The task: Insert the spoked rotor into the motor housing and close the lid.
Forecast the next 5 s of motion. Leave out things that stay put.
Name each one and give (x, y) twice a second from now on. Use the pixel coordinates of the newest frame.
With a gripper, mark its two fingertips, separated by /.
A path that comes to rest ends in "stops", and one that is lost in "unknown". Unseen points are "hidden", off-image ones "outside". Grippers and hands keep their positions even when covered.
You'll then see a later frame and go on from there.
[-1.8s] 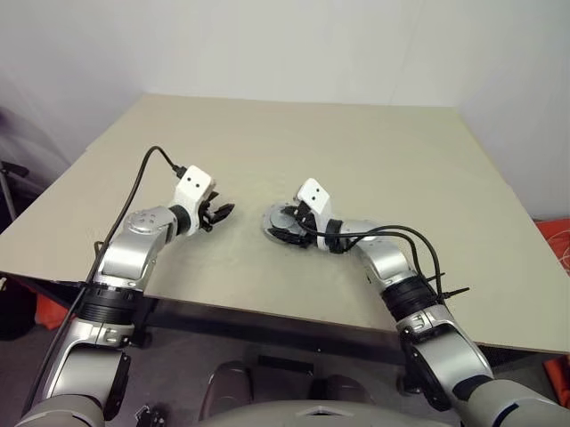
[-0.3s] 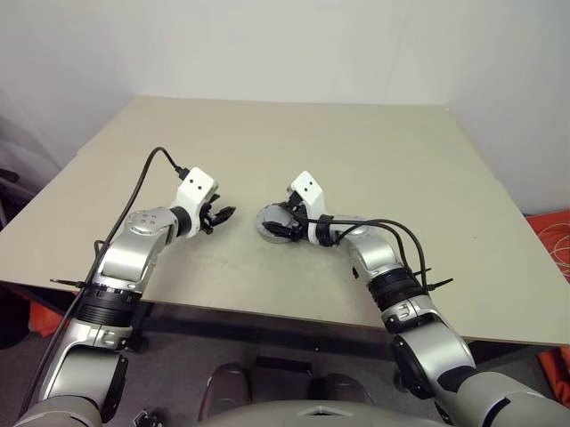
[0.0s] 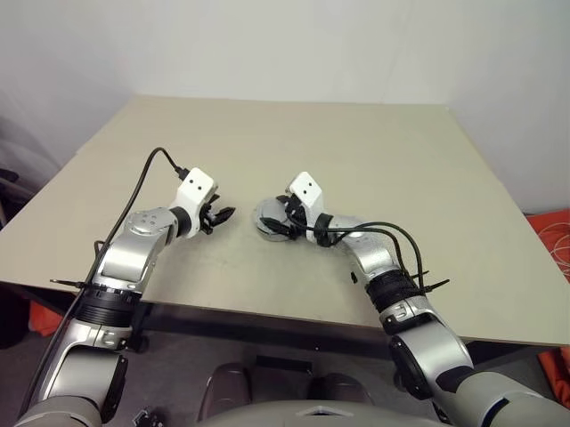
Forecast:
grey round motor lid: (273, 215) (275, 216) (275, 217) (278, 219) (279, 219) (278, 220) (279, 219) (283, 217) (283, 221) stops
left gripper: (236, 208)/(220, 196) (235, 207)/(219, 196) (236, 208)/(221, 197) (256, 196)/(240, 188) (270, 219)/(265, 225) (266, 223)/(262, 228) (265, 227)/(261, 230) (268, 228)/(263, 230) (280, 233)/(275, 236) (279, 234)/(274, 237) (274, 233)/(270, 236)
right gripper: (259, 218)/(275, 197) (260, 220)/(276, 199) (260, 221)/(275, 199) (264, 224)/(278, 204) (265, 224)/(278, 204) (265, 224)/(278, 204) (264, 222)/(279, 201) (263, 215)/(281, 194) (281, 205)/(301, 192) (296, 205)/(307, 200) (287, 213)/(295, 217)

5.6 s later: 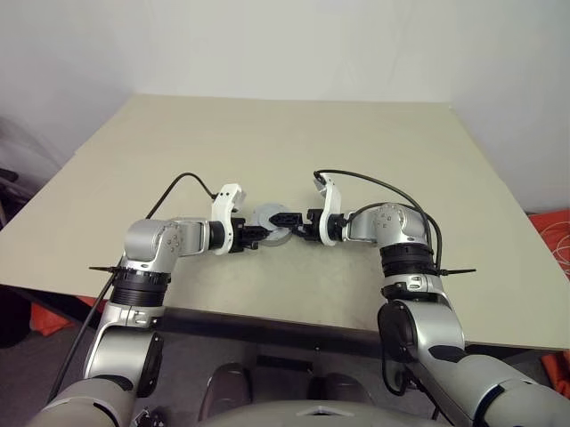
grey round motor lid: (273, 221) (271, 220) (266, 217) (264, 215) (263, 213) (261, 211) (259, 205) (253, 190) (255, 175) (255, 172) (248, 157)
grey round motor housing: (273, 227) (272, 226) (268, 224) (267, 222) (265, 219) (264, 216) (260, 211) (255, 197) (257, 183) (256, 180) (249, 165)
left gripper: (271, 231)/(265, 235) (265, 231)/(261, 235) (263, 230)/(257, 234) (261, 229)/(257, 233) (259, 226)/(255, 230) (257, 221)/(252, 225) (250, 206)/(247, 211) (250, 197)/(245, 202) (240, 182)/(237, 189) (226, 173)/(219, 188) (233, 171)/(232, 189)
right gripper: (268, 220)/(281, 229) (268, 216)/(281, 227) (270, 214)/(280, 222) (269, 212)/(279, 220) (268, 207)/(278, 217) (267, 204)/(276, 215) (265, 198)/(272, 212) (260, 185)/(266, 203) (265, 171)/(268, 190) (265, 168)/(267, 188) (261, 154)/(265, 176)

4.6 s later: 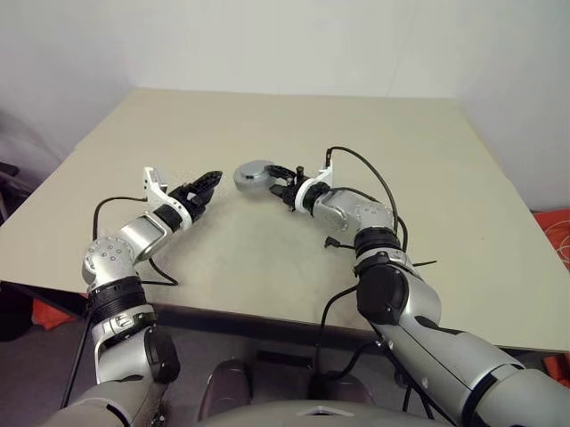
grey round motor lid: (255, 172) (247, 158) (245, 164) (245, 165) (244, 165) (230, 178) (210, 190) (193, 201) (180, 206) (151, 218) (115, 231)
grey round motor housing: (256, 180) (248, 167) (246, 173) (245, 173) (244, 172) (231, 184) (210, 195) (194, 205) (181, 211) (152, 223) (118, 237)
left gripper: (223, 172)/(216, 188) (235, 169)/(234, 189) (237, 159)/(240, 185) (241, 158)/(242, 183) (246, 159)/(244, 181) (234, 172)/(232, 193) (213, 185)/(213, 204) (195, 192)/(198, 212) (181, 193)/(185, 215) (153, 204)/(161, 227) (100, 222)/(121, 243)
right gripper: (265, 167)/(267, 188) (259, 156)/(263, 178) (257, 162)/(260, 182) (256, 162)/(258, 181) (255, 160)/(257, 180) (259, 158)/(267, 181) (268, 154)/(279, 177) (273, 156)/(285, 178) (272, 160)/(284, 182) (271, 165)/(284, 186) (271, 172)/(284, 193)

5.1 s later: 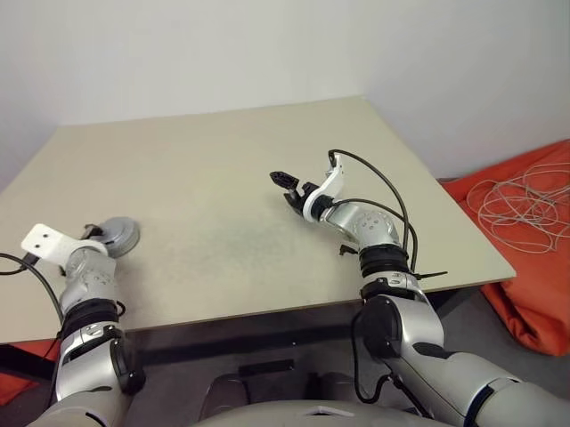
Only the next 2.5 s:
grey round motor lid: (113, 232) (131, 219) (144, 203) (140, 210) hidden (139, 212)
grey round motor housing: (116, 238) (134, 224) (146, 211) (142, 216) hidden (142, 218)
left gripper: (88, 225)/(116, 246) (72, 231)/(110, 236) (68, 199)/(109, 195) (71, 181)/(117, 177) (212, 162)/(241, 172) (230, 184)/(256, 202)
right gripper: (270, 173)/(283, 194) (263, 177)/(277, 195) (256, 180)/(270, 193) (258, 178)/(272, 189) (283, 177)/(305, 167) (305, 186)/(328, 167)

